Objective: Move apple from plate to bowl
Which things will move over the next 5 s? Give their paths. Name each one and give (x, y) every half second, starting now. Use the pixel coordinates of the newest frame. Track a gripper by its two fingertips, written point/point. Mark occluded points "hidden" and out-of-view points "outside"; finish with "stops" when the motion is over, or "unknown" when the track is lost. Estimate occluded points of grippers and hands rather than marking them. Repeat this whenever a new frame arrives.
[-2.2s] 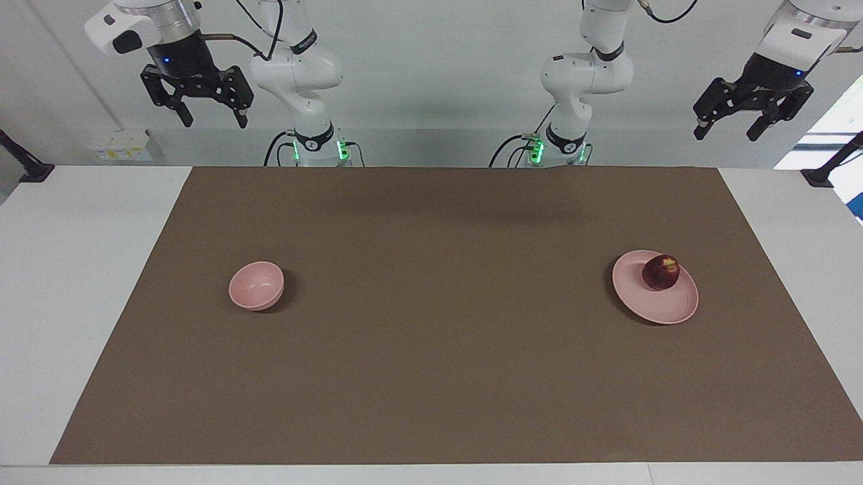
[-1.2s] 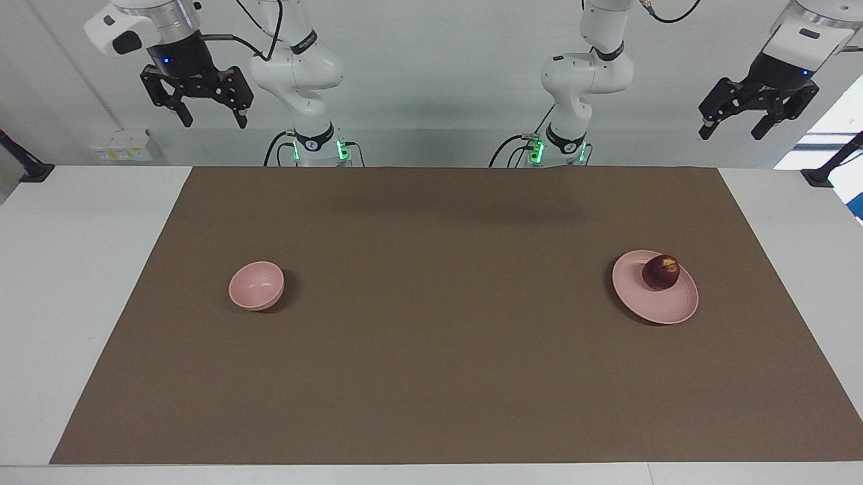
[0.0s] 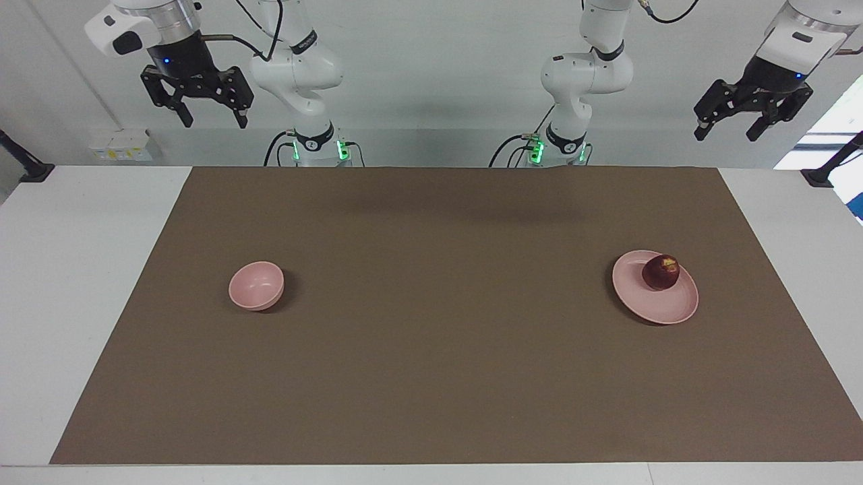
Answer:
red apple: (661, 272) (661, 272) (661, 272) (661, 272) (661, 272) (667, 274) (660, 277) (603, 274) (532, 258) (478, 242) (445, 230)
robot's left gripper: (702, 136)/(750, 136) (686, 181)/(732, 180) (674, 225)/(716, 224) (661, 257)/(699, 256) (649, 278)/(685, 276) (658, 282)/(682, 281) (664, 286)/(691, 286) (598, 278)/(623, 281) (523, 260)/(543, 266) (473, 242)/(490, 251) (441, 228)/(458, 239)
robot's right gripper: (191, 123)/(242, 124) (191, 123)/(242, 124) (191, 123)/(242, 124) (192, 124)/(243, 125) (192, 127)/(243, 128) (208, 146)/(257, 144) (232, 159)/(281, 154) (266, 169)/(311, 161) (332, 192)/(368, 191) (378, 217)/(397, 230) (397, 220)/(409, 243)

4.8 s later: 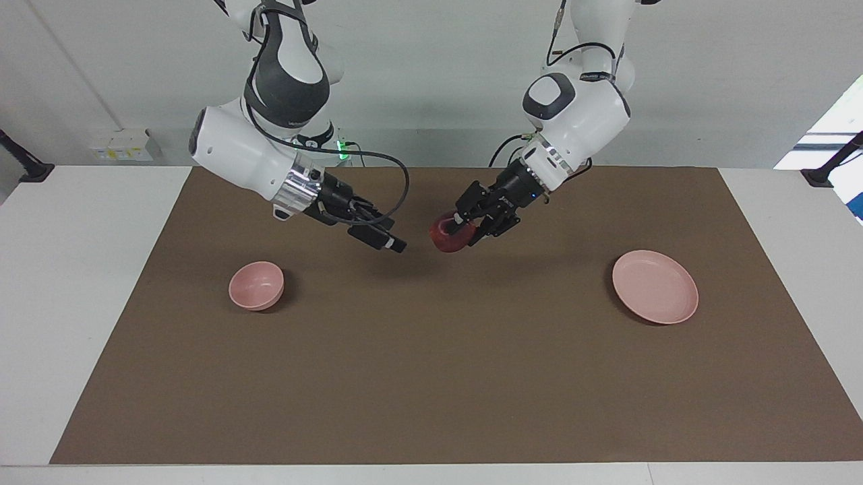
red apple: (452, 233) (433, 225) (430, 222) (426, 217) (426, 217) (420, 217) (387, 223) (331, 242) (275, 261) (246, 274) (248, 278)
robot's left gripper: (450, 233)/(467, 243) (433, 222)/(450, 235) (429, 219)/(446, 232) (423, 214)/(440, 227) (423, 214)/(441, 227) (420, 211)/(437, 225) (421, 205)/(449, 226) (476, 235)/(509, 251) (576, 235)/(620, 242) (635, 181)/(682, 184) (644, 172)/(693, 173)
robot's right gripper: (391, 227)/(403, 247) (403, 211)/(417, 235) (402, 208)/(416, 232) (410, 205)/(424, 230) (419, 207)/(432, 227) (415, 205)/(428, 224) (381, 215)/(394, 230) (319, 239)/(343, 246) (256, 261)/(287, 261) (228, 277)/(260, 272) (230, 281)/(263, 276)

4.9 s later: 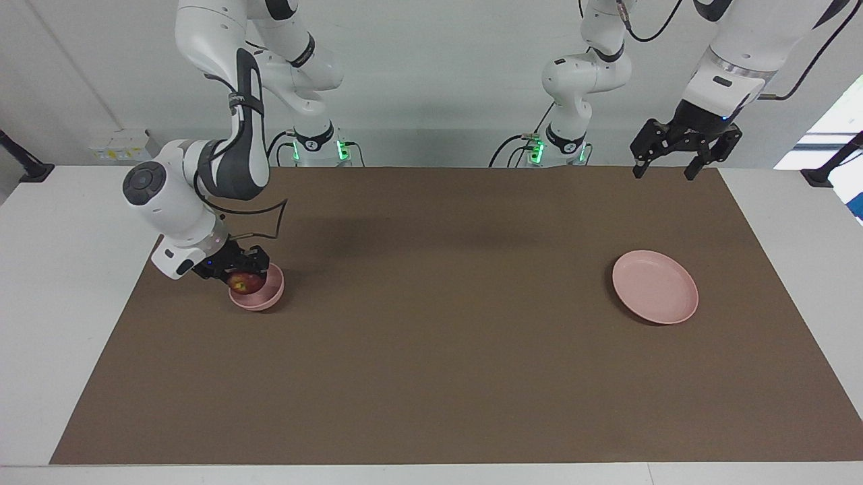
robot's left gripper: (640, 174)/(688, 176) (672, 154)/(722, 157) (677, 138)/(727, 140) stops
robot's right gripper: (230, 280)/(262, 275) (234, 284)/(266, 279) (237, 285)/(269, 280) (240, 286)/(271, 282) (235, 286)/(273, 281) (225, 286)/(266, 282) (222, 244)/(267, 244) (180, 177)/(230, 179) (177, 137)/(226, 140) (180, 139)/(228, 143) (184, 142)/(233, 144)

